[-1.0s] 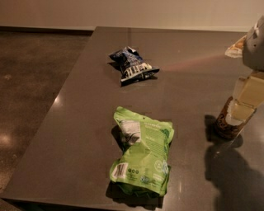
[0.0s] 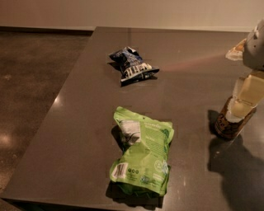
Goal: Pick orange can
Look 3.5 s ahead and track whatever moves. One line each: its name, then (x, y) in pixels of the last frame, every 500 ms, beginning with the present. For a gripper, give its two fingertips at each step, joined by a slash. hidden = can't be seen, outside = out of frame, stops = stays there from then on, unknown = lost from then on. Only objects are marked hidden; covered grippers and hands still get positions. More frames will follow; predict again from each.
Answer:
orange can: (233, 116) (233, 116) (233, 116) (233, 116) (231, 116) (226, 111) (218, 97) (209, 83)
robot gripper: (227, 56)/(230, 120) (235, 67)/(237, 126) (240, 78)/(243, 135) (231, 95)/(234, 129) (226, 101)/(228, 123) (221, 95)/(224, 117) (213, 80)/(215, 103) (205, 65)/(206, 89)

